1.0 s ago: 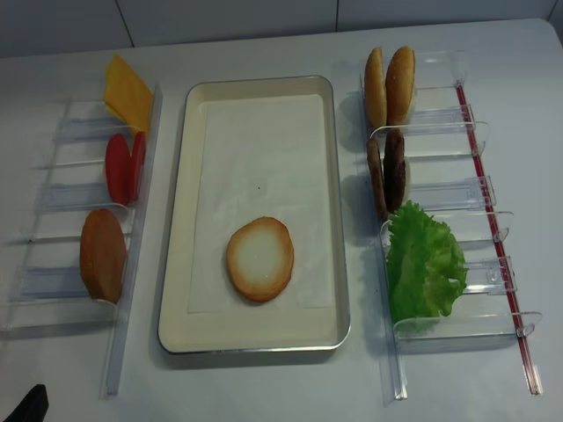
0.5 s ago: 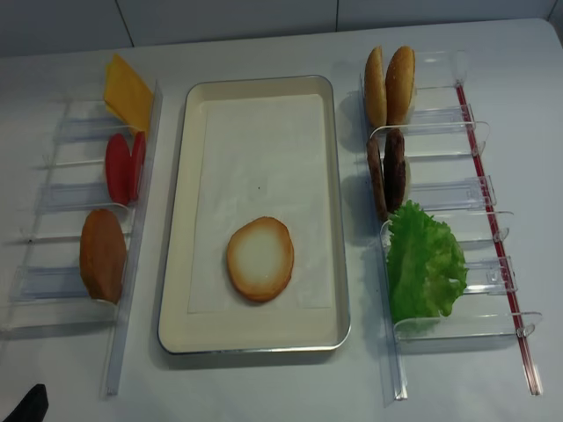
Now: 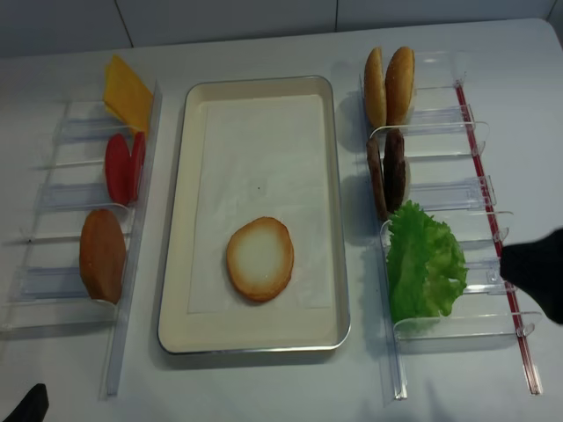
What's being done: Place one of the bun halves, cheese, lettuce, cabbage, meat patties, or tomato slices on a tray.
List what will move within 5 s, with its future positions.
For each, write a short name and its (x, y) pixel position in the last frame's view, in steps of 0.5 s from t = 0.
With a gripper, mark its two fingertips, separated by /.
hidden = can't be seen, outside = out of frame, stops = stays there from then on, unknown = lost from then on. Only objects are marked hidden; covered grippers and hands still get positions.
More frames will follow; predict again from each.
green lettuce leaf: (407, 262) (407, 262) (407, 262) (407, 262) (407, 262) (381, 262) (307, 259) (233, 257) (231, 260) (245, 263) (254, 258)
right gripper: (502, 255)/(503, 274) (425, 239)/(432, 255) (382, 246)/(405, 248) (380, 254)/(403, 254) (385, 254)/(403, 254) (370, 249)/(379, 251) (299, 244)/(306, 247) (227, 238)/(234, 244) (228, 239)/(235, 244) (255, 240)/(261, 244) (267, 238)/(272, 240)

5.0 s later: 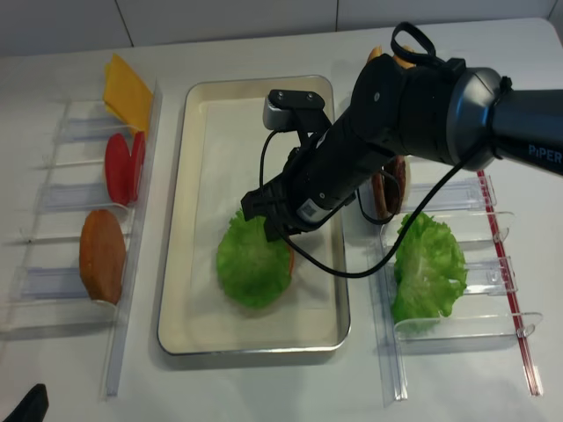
right gripper: (267, 237)/(273, 240) (262, 241)/(278, 238) (263, 238)/(284, 233) (285, 211)/(304, 202) (313, 172)/(332, 157) (390, 208)/(415, 191) (497, 299)/(504, 320) outside outside outside outside

